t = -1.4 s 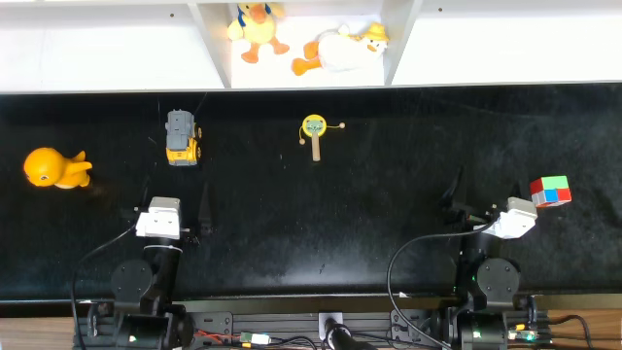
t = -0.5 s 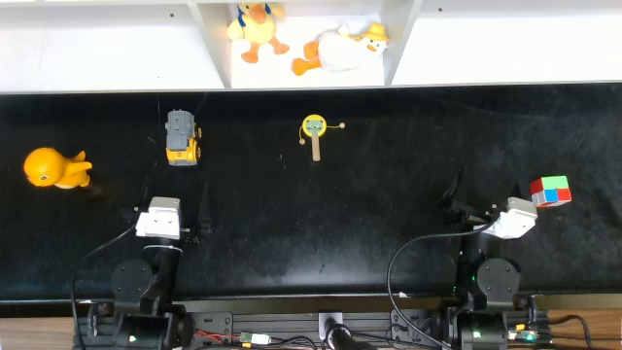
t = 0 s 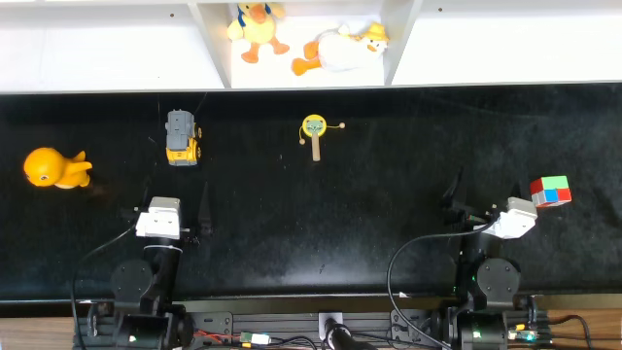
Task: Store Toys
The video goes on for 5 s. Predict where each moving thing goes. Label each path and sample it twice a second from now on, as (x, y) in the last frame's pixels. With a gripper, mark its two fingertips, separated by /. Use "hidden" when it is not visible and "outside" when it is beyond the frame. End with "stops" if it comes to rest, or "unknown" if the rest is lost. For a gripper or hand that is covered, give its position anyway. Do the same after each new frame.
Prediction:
orange rubber duck: (57, 168) (57, 168) (57, 168) (57, 168) (57, 168) (57, 168) (57, 168) (57, 168) (55, 169) (51, 156) (50, 131)
robot's left gripper: (151, 177)/(204, 183) (151, 177)/(204, 183) (152, 177)/(205, 184) (134, 172)/(186, 173) (118, 175)/(165, 167) (37, 217)/(89, 194) (6, 195)/(61, 180) (9, 179)/(62, 169) (25, 166)/(54, 162) (34, 156)/(40, 154) (45, 128)/(51, 126)

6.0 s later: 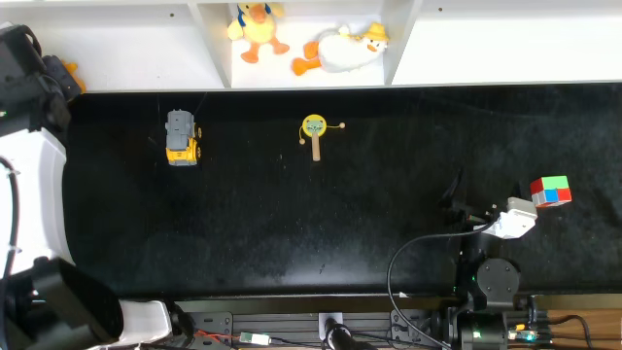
orange rubber duck: (50, 78) (49, 70) (43, 59) (48, 57) (53, 54) (52, 57) (50, 64) (50, 65) (54, 63) (56, 60) (56, 57)
robot's left gripper: (33, 80)/(38, 77) (33, 72)/(38, 69) (25, 61)/(30, 58) (35, 53)/(40, 50) (44, 59)/(49, 56) (39, 72)/(44, 69) (34, 71)/(39, 68) (34, 70)/(39, 68) (41, 67)/(46, 65) (42, 56)/(47, 54) (29, 53)/(56, 40)

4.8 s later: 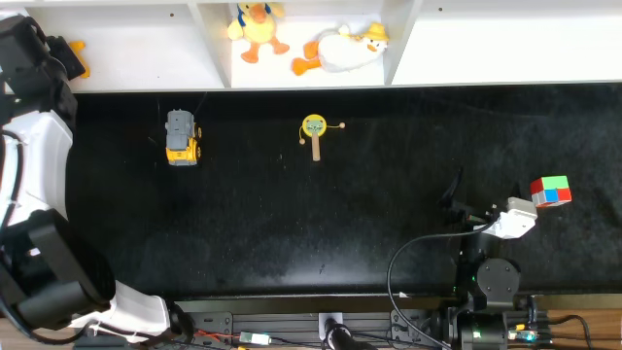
grey and yellow toy truck: (183, 138) (183, 138) (183, 138) (183, 138) (183, 138) (183, 138) (183, 138) (182, 138) (174, 128) (162, 91) (162, 57)
robot's left gripper: (39, 52)/(48, 48) (17, 55)/(66, 32) (14, 49)/(63, 25) (17, 53)/(65, 30) (25, 90)/(76, 67) (107, 188)/(154, 168) (158, 172)/(202, 164) (160, 150)/(200, 147) (165, 146)/(189, 145) (142, 100)/(170, 98) (150, 69)/(177, 68)

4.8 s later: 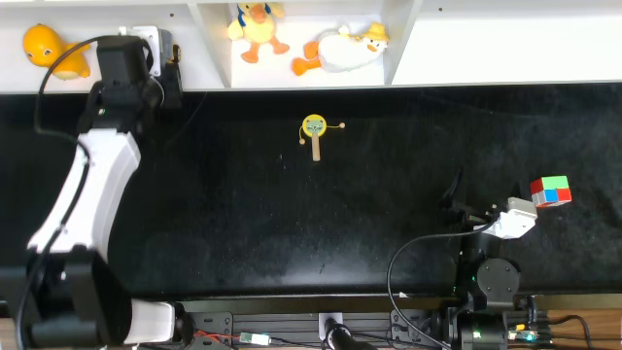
robot's left gripper: (145, 73)/(173, 72) (141, 64)/(187, 63) (134, 116)/(185, 114) (119, 166)/(166, 153) (142, 179)/(195, 180) stops
robot's right gripper: (465, 169)/(517, 183) (465, 169)/(517, 183) (465, 169)/(517, 183) (465, 169)/(517, 183) (465, 169)/(517, 183) (465, 169)/(517, 183) (459, 169)/(511, 182) (380, 187)/(427, 191) (308, 175)/(355, 168) (289, 164)/(333, 158) (305, 159)/(348, 155)

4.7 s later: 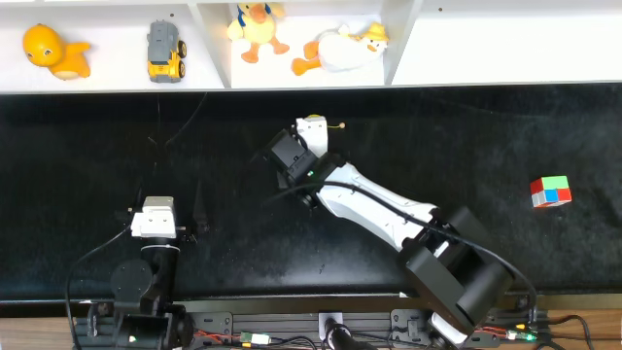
yellow rattle drum: (315, 133) (315, 133) (315, 133) (334, 141) (365, 155) (396, 169) (423, 146) (447, 101) (439, 66) (426, 41) (426, 41)
robot's right gripper: (296, 166)/(340, 160) (315, 155)/(345, 153) (314, 151)/(337, 149) (313, 150)/(335, 149) (320, 149)/(324, 148) (366, 192)/(371, 192) (456, 172)/(462, 173) (455, 121)/(461, 120) (434, 68)/(439, 67) (422, 60)/(443, 54) (432, 110)/(483, 98)

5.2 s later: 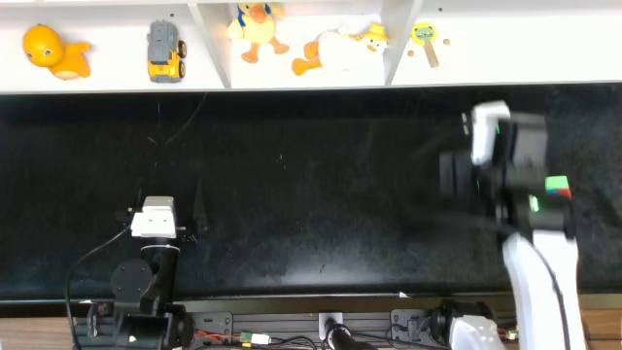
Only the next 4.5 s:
multicolored puzzle cube: (550, 192) (550, 192) (550, 192) (550, 192) (550, 192) (550, 191) (549, 191) (547, 175) (559, 111) (548, 62)
robot's right gripper: (448, 164)/(503, 155) (452, 202)/(509, 193) (521, 214)/(579, 217) (566, 229)/(620, 233) (540, 203)/(588, 197) (533, 199)/(577, 196) (535, 194)/(570, 193) (536, 183)/(559, 182) (549, 108)/(576, 103) (541, 56)/(568, 50)

